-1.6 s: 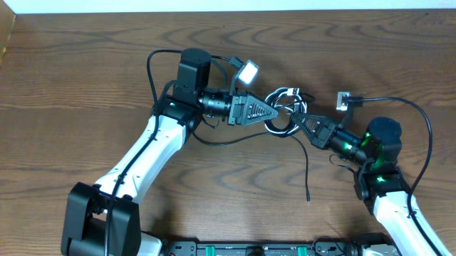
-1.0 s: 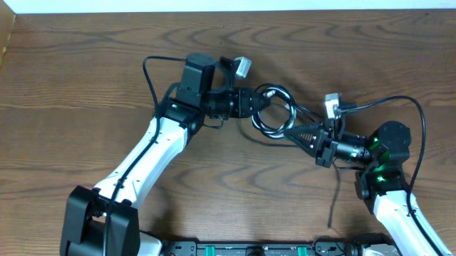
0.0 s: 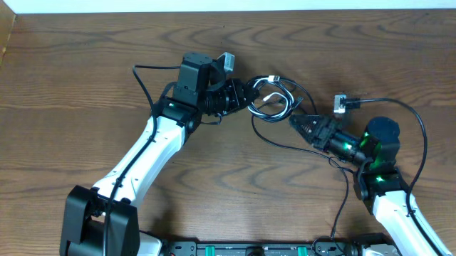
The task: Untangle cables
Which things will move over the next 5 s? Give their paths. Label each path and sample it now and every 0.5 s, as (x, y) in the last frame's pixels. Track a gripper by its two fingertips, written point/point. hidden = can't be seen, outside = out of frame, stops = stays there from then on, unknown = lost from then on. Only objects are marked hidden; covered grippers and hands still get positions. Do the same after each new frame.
black cable: (289, 122) (289, 125) (289, 127) (288, 129) (288, 131) (293, 136) (291, 131) stops
white cable: (271, 97) (273, 101) (275, 105) (275, 110) (275, 117) (286, 121) (281, 112) (284, 109) (283, 109) (279, 112) (274, 114)
robot's left gripper: (256, 94)/(257, 93) (262, 97)/(263, 97) (275, 110)/(276, 110) (270, 112)/(271, 112) (249, 95)/(252, 93) (246, 96)/(253, 93) (247, 124)/(257, 120) (252, 132)/(264, 125) (252, 128)/(265, 113) (267, 138)/(276, 124) (256, 128)/(257, 127)
robot's right gripper: (290, 118)/(295, 122) (287, 118)/(289, 125) (293, 113)/(293, 113) (281, 112)/(281, 112) (282, 137)/(282, 137) (288, 128)/(288, 128) (285, 125)/(285, 125) (286, 120)/(286, 120) (286, 119)/(286, 119) (288, 116)/(288, 116) (292, 116)/(292, 116)

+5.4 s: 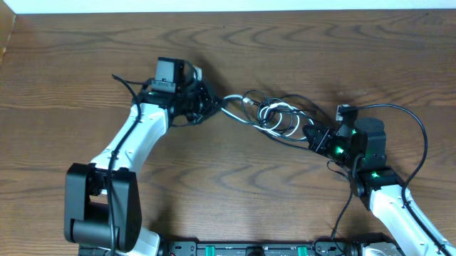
black cable: (291, 130) (303, 132) (299, 135) (302, 132) (304, 130) (306, 127) (306, 127) (306, 128) (302, 127) (291, 125) (282, 124)
white cable: (271, 117) (291, 112) (282, 122) (285, 121) (292, 117) (296, 110) (297, 108) (297, 108) (288, 107) (263, 105) (246, 105)
robot's left gripper: (224, 103)/(225, 102) (233, 75)/(233, 75) (233, 91)/(244, 83) (238, 114)/(255, 102) (238, 133)/(264, 131) (251, 139)/(280, 150) (265, 133)/(296, 141) (272, 131)/(301, 139) (279, 131)/(280, 132) (236, 94)/(238, 94) (216, 86)/(217, 86)
robot's right gripper: (306, 128)/(306, 128) (329, 138)/(329, 138) (297, 113)/(297, 113) (307, 108)/(307, 108) (318, 106)/(318, 106) (319, 98)/(319, 98) (319, 100)/(319, 100) (319, 102)/(319, 102) (319, 107)/(319, 107) (343, 129)/(343, 129) (373, 141)/(375, 143)

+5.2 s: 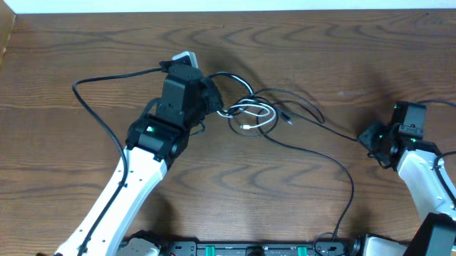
black cable: (279, 124) (279, 132) (281, 132) (276, 131) (270, 130) (268, 134) (267, 136) (269, 137) (269, 137) (272, 135) (278, 134)
white cable: (241, 105) (248, 117) (256, 118) (250, 115) (241, 112) (236, 122) (233, 126) (236, 129) (236, 129) (243, 126) (256, 120)
robot's left gripper: (213, 85)/(214, 85) (261, 104)/(262, 104) (267, 106)/(268, 106) (251, 98)/(252, 98) (239, 101)/(240, 101) (243, 104)/(244, 104) (250, 108)/(252, 108) (247, 108)/(248, 107) (246, 107)/(247, 107) (246, 107)/(247, 107) (266, 114)/(267, 114)
robot's right gripper: (360, 131)/(370, 140) (328, 113)/(343, 125) (312, 117)/(333, 125) (326, 114)/(353, 125) stops

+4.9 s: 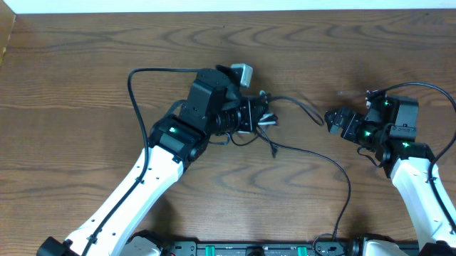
black cable: (278, 133) (279, 138) (279, 139) (280, 141) (284, 140) (290, 139) (284, 129) (277, 121) (274, 118) stops
white cable: (256, 118) (256, 126) (255, 131) (254, 133) (260, 122) (270, 121) (273, 112) (289, 113) (315, 126) (342, 140) (343, 141)
robot's left gripper: (266, 107)/(267, 107) (266, 117)/(267, 117) (266, 115)/(267, 116) (266, 115)/(268, 115) (270, 106)/(271, 106) (276, 111)/(277, 111) (223, 116)/(225, 116) (198, 111)/(203, 110) (156, 85)/(164, 78) (175, 96)/(200, 86) (180, 102)/(209, 90)
robot's right gripper: (327, 114)/(354, 126) (327, 114)/(354, 126) (327, 114)/(354, 126) (365, 93)/(398, 109) (286, 122)/(297, 134) (263, 123)/(268, 133) (290, 112)/(290, 112) (334, 113)/(334, 113) (396, 127)/(396, 127) (337, 120)/(366, 136) (355, 114)/(390, 132)

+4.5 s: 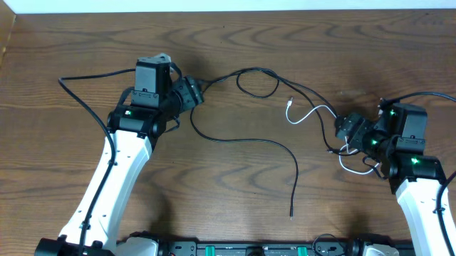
black cable: (271, 115) (274, 115) (277, 116) (278, 116) (276, 113) (268, 105) (261, 112) stops
white cable: (342, 140) (343, 141) (345, 142) (346, 143) (341, 136) (320, 112) (303, 124) (304, 124) (305, 124) (306, 125) (310, 126)
robot's left gripper: (175, 96)/(200, 86) (180, 102)/(209, 90) stops
robot's right gripper: (337, 120)/(366, 136) (355, 114)/(390, 132) (327, 107)/(356, 118) (339, 111)/(376, 128) (351, 130)/(373, 148) (297, 87)/(297, 87) (334, 98)/(358, 104) (335, 124)/(361, 134) (331, 115)/(350, 131) (320, 111)/(333, 124) (320, 153)/(320, 153)

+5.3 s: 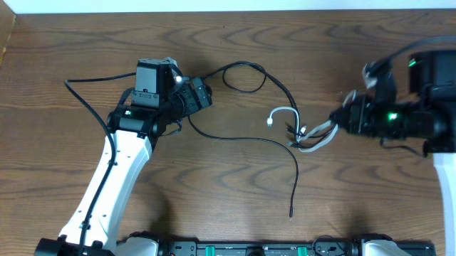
black cable: (265, 115) (266, 115) (267, 115) (268, 115) (271, 117) (273, 117) (269, 116) (269, 116) (270, 116) (273, 117) (275, 117)
white cable: (316, 127) (334, 93) (352, 59) (358, 39) (375, 49) (386, 54) (339, 39) (322, 38) (305, 36) (304, 34) (316, 28)
robot's right gripper: (332, 114)/(332, 114) (313, 29)/(313, 29) (319, 5)/(319, 5) outside outside outside outside outside outside outside outside

